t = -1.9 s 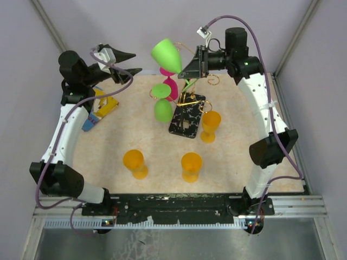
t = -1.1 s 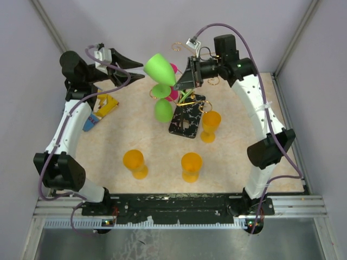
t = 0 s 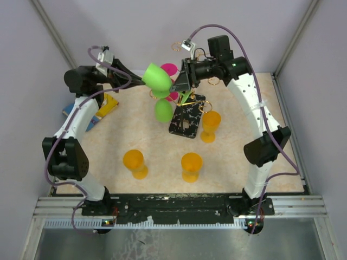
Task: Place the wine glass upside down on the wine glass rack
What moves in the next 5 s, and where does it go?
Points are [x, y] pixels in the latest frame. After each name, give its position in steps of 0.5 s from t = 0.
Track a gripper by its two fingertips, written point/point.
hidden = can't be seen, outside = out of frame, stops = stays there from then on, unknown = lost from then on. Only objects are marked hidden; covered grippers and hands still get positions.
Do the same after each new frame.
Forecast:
green wine glass: [162, 82] [161, 82] [159, 79] [159, 76] [157, 64] [154, 52] [152, 47] [154, 47] [158, 49] [162, 53] [158, 51]
robot's left gripper: [144, 81]/[144, 82] [144, 83]/[144, 83] [143, 83]/[143, 83] [143, 80]/[143, 80] [143, 74]/[143, 74] [138, 63]/[138, 63] [152, 66]/[152, 66] [158, 66]/[158, 66] [163, 68]/[163, 68] [169, 71]/[169, 71] [164, 68]/[164, 68]
robot's right gripper: [169, 91]/[172, 89] [168, 91]/[174, 87] [168, 83]/[177, 74] [172, 69]/[184, 58] [175, 61]/[191, 54] [178, 51]/[194, 47] [170, 44]/[180, 45] [166, 44]/[172, 47] [165, 34]/[168, 37] [164, 36]/[167, 39] [165, 39]/[168, 42]

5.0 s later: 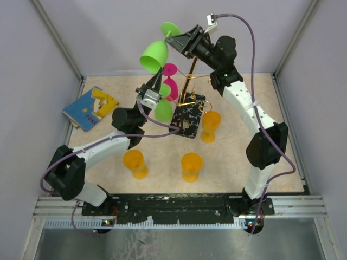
green wine glass: [158, 50] [160, 51] [161, 52] [164, 52] [166, 52] [169, 52] [170, 51] [170, 51] [192, 46] [231, 62] [238, 80]
robot's left gripper: [164, 67]/[164, 67] [168, 69]/[168, 69] [169, 70]/[169, 70] [174, 73]/[174, 73] [177, 72]/[177, 72] [181, 72]/[181, 72] [183, 72]/[183, 72] [180, 73]/[188, 80] [173, 70]/[192, 86] [161, 41]/[183, 56] [150, 40]/[172, 53]
robot's right gripper: [165, 39]/[168, 42] [166, 38]/[169, 40] [166, 40]/[169, 43] [165, 39]/[167, 42] [165, 37]/[167, 39] [165, 37]/[167, 39] [167, 36]/[167, 36] [167, 35]/[167, 35] [192, 27]/[193, 27] [243, 43]/[244, 43] [238, 66]/[239, 66]

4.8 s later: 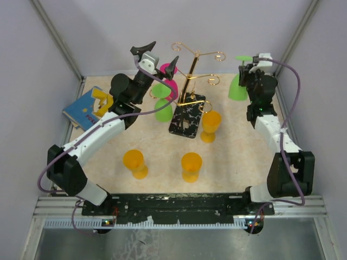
green wine glass: [240, 82] [234, 77] [233, 79] [228, 78] [220, 80] [218, 80] [216, 79] [213, 76] [212, 74] [213, 73] [219, 74]
robot's left gripper: [156, 42]/[177, 55] [145, 40]/[167, 52] [143, 43]/[165, 54] [145, 48]/[166, 59] [148, 50]/[168, 61] [147, 48]/[167, 59] [144, 47]/[163, 57] stops
robot's right gripper: [242, 66]/[243, 66] [235, 62]/[236, 61] [234, 62]/[235, 62] [228, 61]/[229, 61] [220, 66]/[220, 65] [218, 68]/[219, 68] [215, 67]/[216, 67] [213, 64]/[214, 64] [211, 61]/[212, 61] [213, 61]/[214, 61] [221, 61]/[221, 61]

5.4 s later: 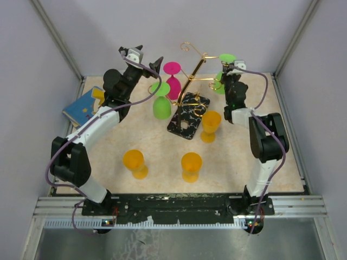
green wine glass: [223, 77] [225, 81] [226, 82] [227, 83] [228, 85] [230, 87] [232, 89] [231, 89] [230, 91] [230, 94] [231, 96]
green wine glass: [162, 101] [160, 100] [160, 99] [160, 99] [160, 98] [160, 97] stops
pink wine glass: [173, 82] [175, 82] [176, 82] [177, 81] [177, 81] [177, 81] [177, 80] [177, 80] [178, 80] stops
robot's right gripper: [225, 64]/[225, 64] [227, 68]/[228, 68] [228, 70]/[229, 70] [230, 71]/[231, 72] [232, 73]/[232, 73] [235, 74]/[236, 75] [237, 77]/[238, 78] [234, 80]/[235, 81] [227, 81]/[232, 82] [230, 85]/[235, 87] [232, 87]/[237, 89]

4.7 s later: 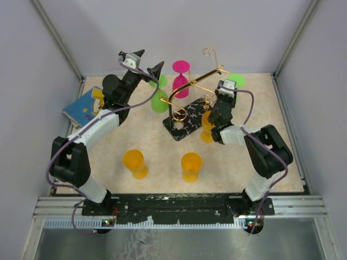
green wine glass: [230, 95] [232, 97] [235, 96] [235, 96] [235, 96] [235, 96] [235, 96] [235, 96] [235, 96] [235, 90] [233, 82]
green wine glass: [159, 94] [159, 95] [159, 94] [159, 94] [159, 94] [159, 94] [159, 94] [159, 94] [159, 94] [161, 97] [165, 102]
robot's left gripper: [144, 51]/[162, 61] [145, 51]/[163, 61] [145, 50]/[163, 61] [145, 51]/[163, 62] [144, 54]/[162, 64] [127, 49]/[148, 57] [120, 61]/[141, 68] [117, 63]/[139, 69] [121, 62]/[142, 70] [123, 61]/[144, 69] [123, 59]/[145, 67]
robot's right gripper: [230, 86]/[236, 88] [232, 90]/[239, 92] [228, 98]/[239, 100] [224, 104]/[236, 105] [223, 96]/[237, 97] [218, 61]/[235, 62] [211, 63]/[227, 64] [202, 74]/[217, 76] [198, 75]/[217, 79] [197, 67]/[214, 72] [191, 63]/[208, 66]

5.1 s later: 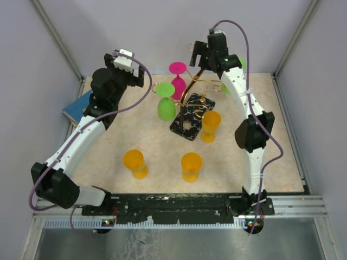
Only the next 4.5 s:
green wine glass: [233, 79] [231, 77] [229, 75] stops
robot's left gripper: [124, 60]/[145, 67] [124, 59]/[145, 66] [126, 60]/[147, 67] [130, 61]/[150, 70] [139, 69]/[156, 84] [157, 104]/[166, 121] [176, 120]/[181, 137] [185, 127]/[191, 144] [190, 129]/[196, 147] [196, 128]/[204, 145]
robot's right gripper: [190, 63]/[207, 66] [186, 62]/[202, 64] [192, 68]/[209, 70] [195, 63]/[213, 65] [208, 53]/[229, 56] [215, 51]/[236, 53] [216, 56]/[237, 58] [220, 57]/[242, 60] [222, 62]/[243, 65] [226, 62]/[248, 64]

